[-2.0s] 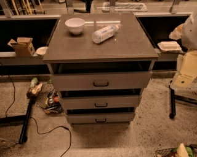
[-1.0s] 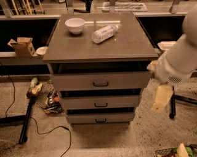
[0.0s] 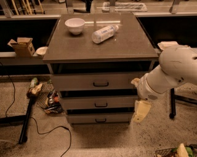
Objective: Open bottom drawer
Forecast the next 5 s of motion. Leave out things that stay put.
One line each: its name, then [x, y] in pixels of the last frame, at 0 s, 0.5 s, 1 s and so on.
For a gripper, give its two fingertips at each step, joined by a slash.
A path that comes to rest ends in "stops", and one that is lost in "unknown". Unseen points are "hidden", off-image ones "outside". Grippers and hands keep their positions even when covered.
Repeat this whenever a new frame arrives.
white gripper with tan fingers: [131, 82]/[135, 121] [128, 90]/[133, 128] [124, 104]/[132, 138] [119, 112]/[126, 144] [117, 114]/[124, 145] [117, 114]/[125, 143] [118, 114]/[127, 139] [118, 115]/[126, 138] [117, 114]/[124, 137] [117, 113]/[122, 136] [117, 111]/[120, 134]

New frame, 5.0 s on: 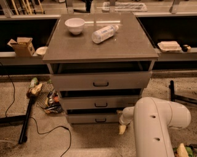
grey drawer with black handle: [101, 115] [101, 115] [101, 115] [101, 116] [101, 118] [101, 121] [101, 121] [101, 121] stops
white gripper with tan fingers: [117, 111]/[120, 134] [117, 110]/[119, 133] [117, 109]/[118, 132] [115, 113]/[117, 129] [115, 117]/[116, 126] [116, 122]/[117, 129] [116, 123]/[117, 130] [116, 122]/[117, 129] [116, 112]/[118, 135] [117, 114]/[119, 138] [117, 117]/[120, 141]

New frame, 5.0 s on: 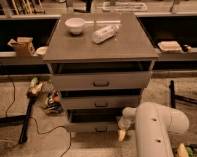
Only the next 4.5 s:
grey drawer with black handle: [101, 120] [101, 120] [101, 121] [101, 123] [101, 126] stops
white gripper with tan fingers: [117, 117]/[120, 141] [118, 120]/[121, 142] [119, 121]/[121, 142] [119, 127]/[121, 140] [119, 132]/[121, 138] [119, 134]/[121, 141] [119, 134]/[121, 140] [120, 132]/[121, 141] [120, 126]/[122, 146] [121, 122]/[123, 149]

